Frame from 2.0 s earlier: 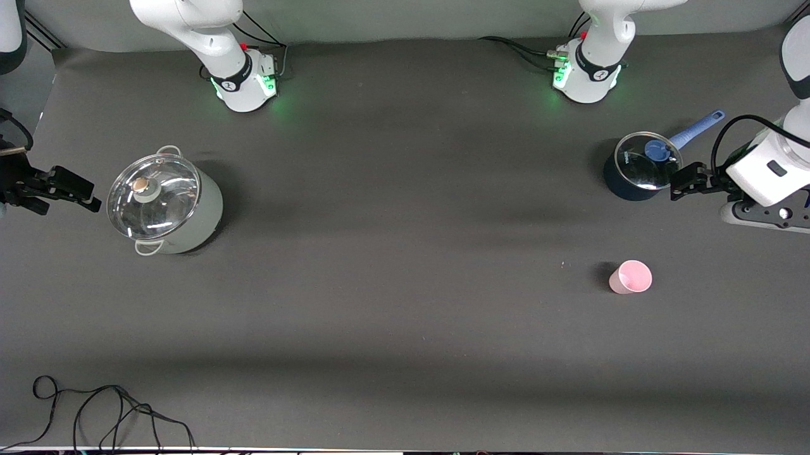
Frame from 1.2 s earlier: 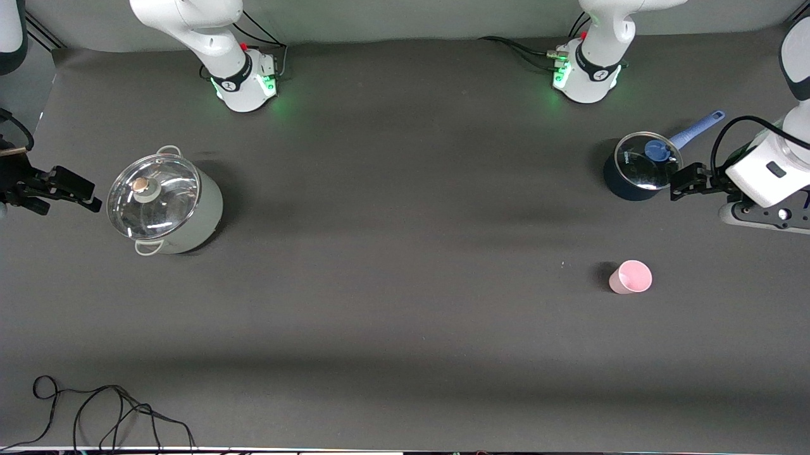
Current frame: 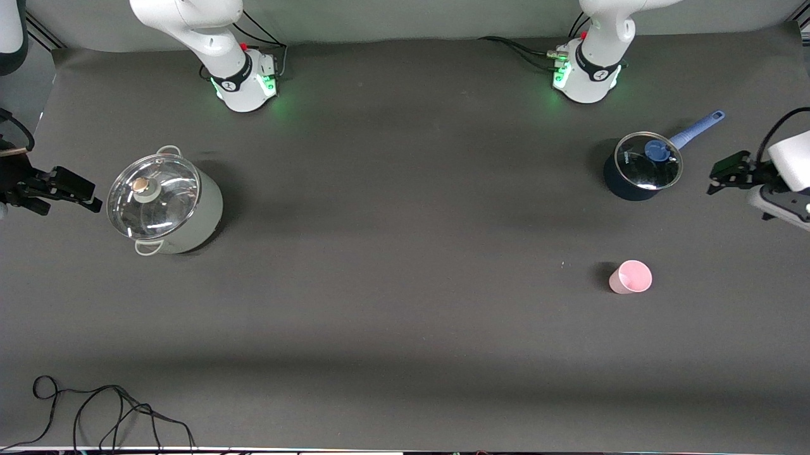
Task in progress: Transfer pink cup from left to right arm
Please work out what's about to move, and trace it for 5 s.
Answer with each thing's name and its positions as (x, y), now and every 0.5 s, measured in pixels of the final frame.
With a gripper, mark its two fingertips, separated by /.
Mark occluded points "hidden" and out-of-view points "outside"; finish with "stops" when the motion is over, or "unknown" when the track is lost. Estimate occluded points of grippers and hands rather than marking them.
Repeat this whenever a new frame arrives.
pink cup: (630, 277) (630, 277) (630, 277) (630, 277) (630, 277) (630, 277) (630, 277) (629, 282) (574, 312) (515, 345) (453, 354)
robot's left gripper: (712, 191)/(762, 215) (751, 199)/(786, 237) (749, 232)/(769, 270) (685, 255)/(699, 289) (651, 257)/(663, 289) (628, 263)/(640, 295) (614, 268)/(626, 301) (607, 278)/(615, 300) (569, 302)/(578, 326) (494, 342)/(505, 369) (429, 352)/(445, 382)

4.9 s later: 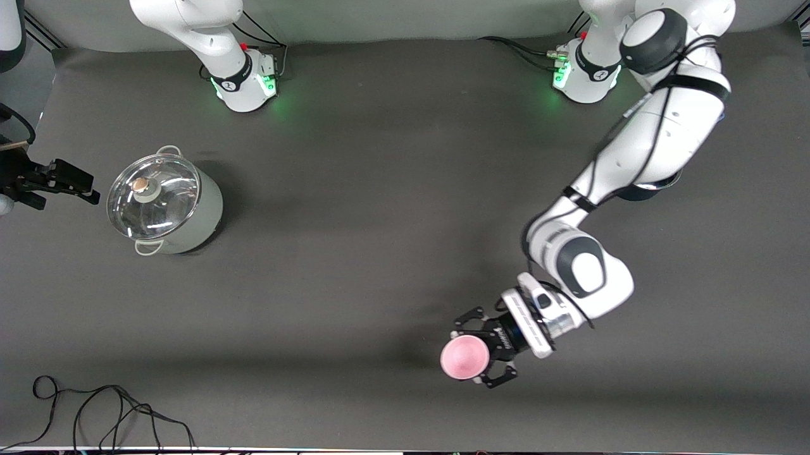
pink cup: (464, 358) (382, 332) (327, 278) (307, 254) stops
robot's left gripper: (440, 353)/(454, 382) (361, 330)/(380, 359) (303, 278)/(324, 305) (286, 256)/(306, 283) stops
robot's right gripper: (46, 205)/(96, 200) (48, 204)/(98, 199) (48, 204)/(98, 199) (47, 203)/(96, 199) (70, 182)/(108, 201) (127, 183)/(152, 217) (224, 183)/(257, 215) (249, 179)/(281, 211) (260, 206)/(290, 239) (270, 221)/(296, 252) (283, 232)/(296, 249)

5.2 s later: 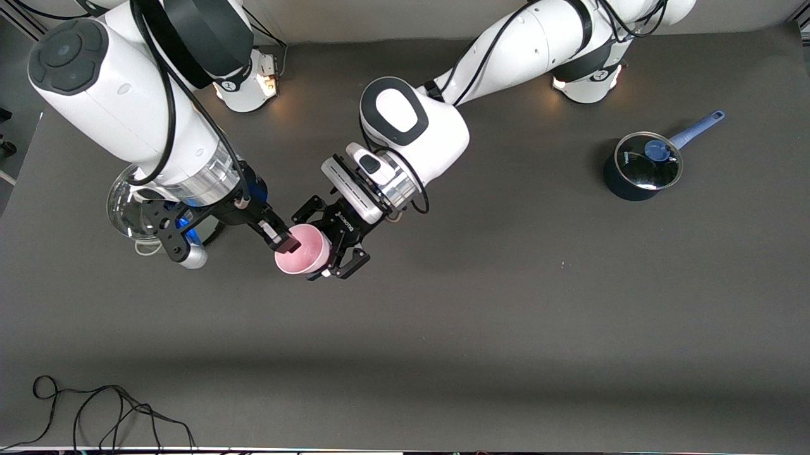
pink cup: (302, 250) (305, 253) (305, 254) (295, 267) (211, 299) (101, 310) (41, 284) (70, 284) (124, 297) (160, 304) (164, 312)
robot's left gripper: (284, 255)/(304, 281) (287, 258)/(307, 284) (288, 259)/(309, 286) (291, 257)/(325, 296) (322, 287)/(355, 324) (387, 310)/(413, 352) (466, 315)/(485, 356) (586, 294)/(595, 333) (658, 271)/(670, 311) (723, 235)/(749, 276) (738, 195)/(783, 225)
robot's right gripper: (285, 234)/(295, 248) (291, 241)/(292, 242) (291, 241)/(292, 243) (281, 252)/(282, 253) (192, 288)/(193, 290) (75, 304)/(76, 305) outside/(0, 276) (45, 288)/(47, 288) (113, 300)/(114, 299) (143, 307)/(145, 307) (146, 316)/(148, 315)

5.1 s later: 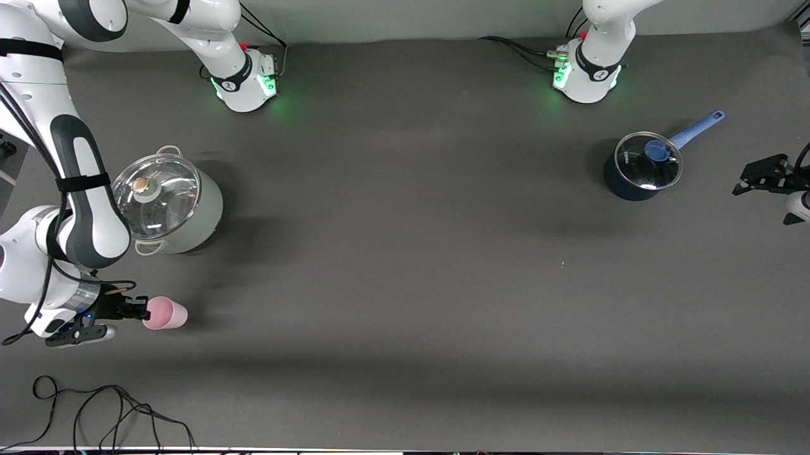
robot's left gripper: (736, 192)/(783, 220) (690, 194)/(741, 205) (642, 195)/(694, 200) (646, 196)/(697, 200) (689, 201)/(746, 204) (712, 191)/(773, 200) (696, 197)/(754, 207) (687, 190)/(742, 201) (687, 190)/(742, 201) (692, 198)/(749, 210) (690, 198)/(746, 209)
robot's right gripper: (146, 316)/(147, 316) (151, 318)/(152, 317) (144, 320)/(153, 318) (127, 320)/(157, 315) (101, 304)/(137, 297) (60, 272)/(102, 269) (55, 225)/(101, 223) (75, 217)/(120, 215) (74, 218)/(119, 216) (69, 217)/(115, 215) (64, 214)/(110, 213)

